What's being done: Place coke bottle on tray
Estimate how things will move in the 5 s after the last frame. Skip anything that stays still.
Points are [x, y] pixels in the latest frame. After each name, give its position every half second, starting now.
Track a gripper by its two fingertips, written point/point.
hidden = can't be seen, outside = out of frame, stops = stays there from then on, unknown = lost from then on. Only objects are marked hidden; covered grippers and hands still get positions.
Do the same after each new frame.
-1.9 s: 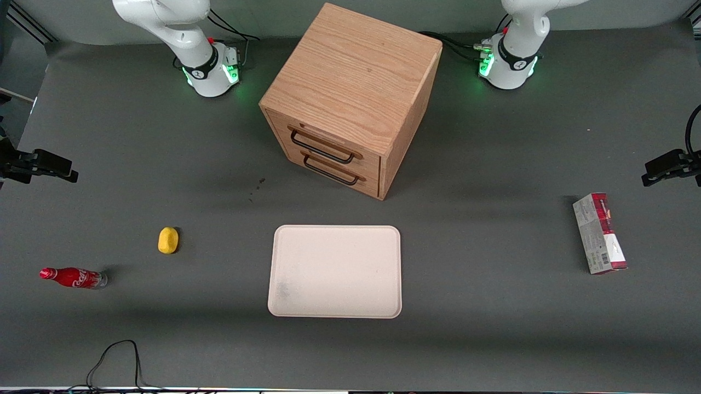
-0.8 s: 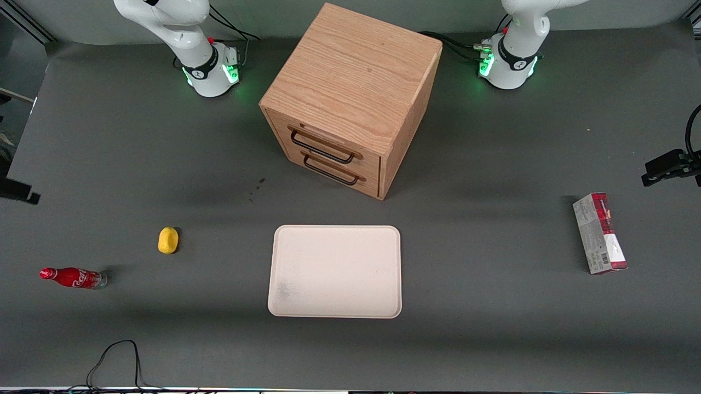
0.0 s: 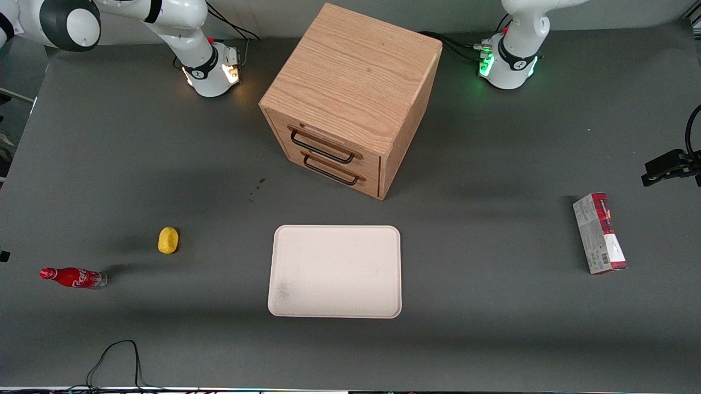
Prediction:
red coke bottle: [76, 278] [76, 278] [76, 278] [76, 278] [76, 278] [75, 278] [72, 277] [51, 265] [11, 220] [39, 205] [119, 210]
gripper: outside/[6, 258] outside/[29, 265] [26, 275]/[58, 275] [35, 274]/[66, 274] [40, 272]/[70, 271] [47, 276]/[65, 275] [51, 276]/[61, 276] [23, 266]/[35, 265] outside outside [85, 201]/[99, 201]

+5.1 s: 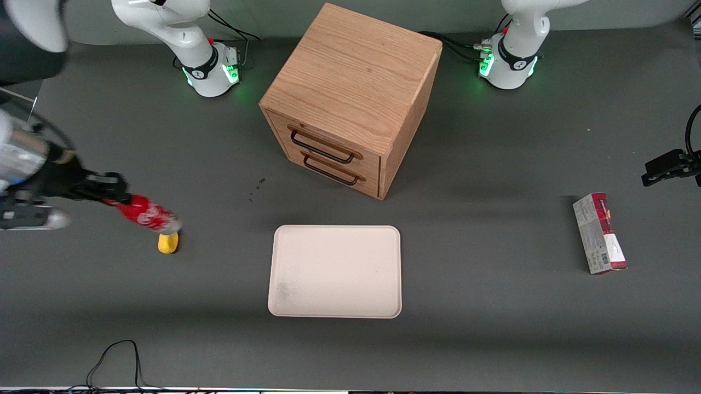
red coke bottle: [145, 213] [241, 217] [274, 231] [285, 267] [290, 280] [293, 282] stops
gripper: [118, 202]/[132, 202] [227, 208]/[241, 207] [258, 218]/[271, 217] [267, 264]/[280, 263] [282, 278]/[293, 276] [280, 279]/[296, 277] [265, 276]/[301, 271] [220, 211]/[262, 207] [142, 169]/[188, 170] [68, 154]/[111, 157] [43, 156]/[84, 159]

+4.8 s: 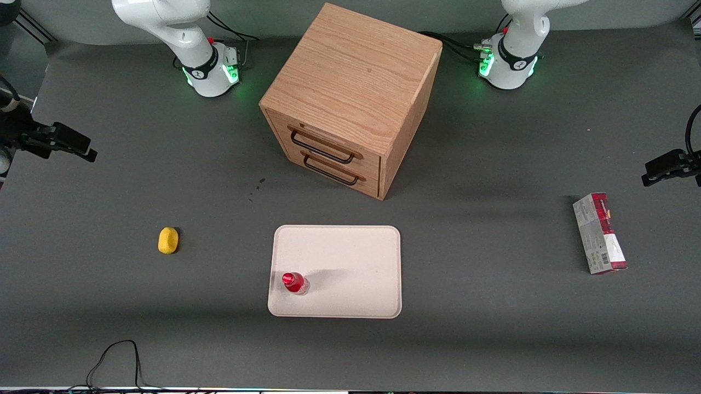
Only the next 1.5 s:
gripper: [52, 155]/[94, 158] [38, 157]/[80, 160] stops

